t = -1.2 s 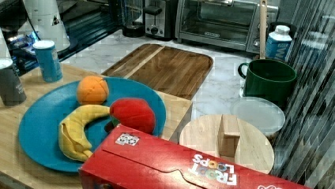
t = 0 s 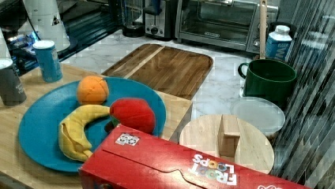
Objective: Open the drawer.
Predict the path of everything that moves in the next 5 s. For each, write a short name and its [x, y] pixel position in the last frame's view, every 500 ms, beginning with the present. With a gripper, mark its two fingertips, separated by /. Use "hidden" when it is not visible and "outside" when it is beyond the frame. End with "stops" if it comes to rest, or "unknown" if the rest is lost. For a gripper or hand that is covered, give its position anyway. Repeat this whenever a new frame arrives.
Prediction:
wooden drawer: hidden hidden hidden hidden hidden hidden hidden hidden [106, 111] [116, 101] [127, 91]
robot gripper: [156, 15]/[172, 8] [150, 34]/[168, 26] [145, 54]/[164, 44] [139, 73]/[159, 63] [134, 84]/[156, 75] [129, 91]/[153, 84] [126, 89]/[152, 84] [124, 86]/[151, 84] [127, 81]/[155, 81] [140, 72]/[164, 73] [149, 65]/[170, 66]

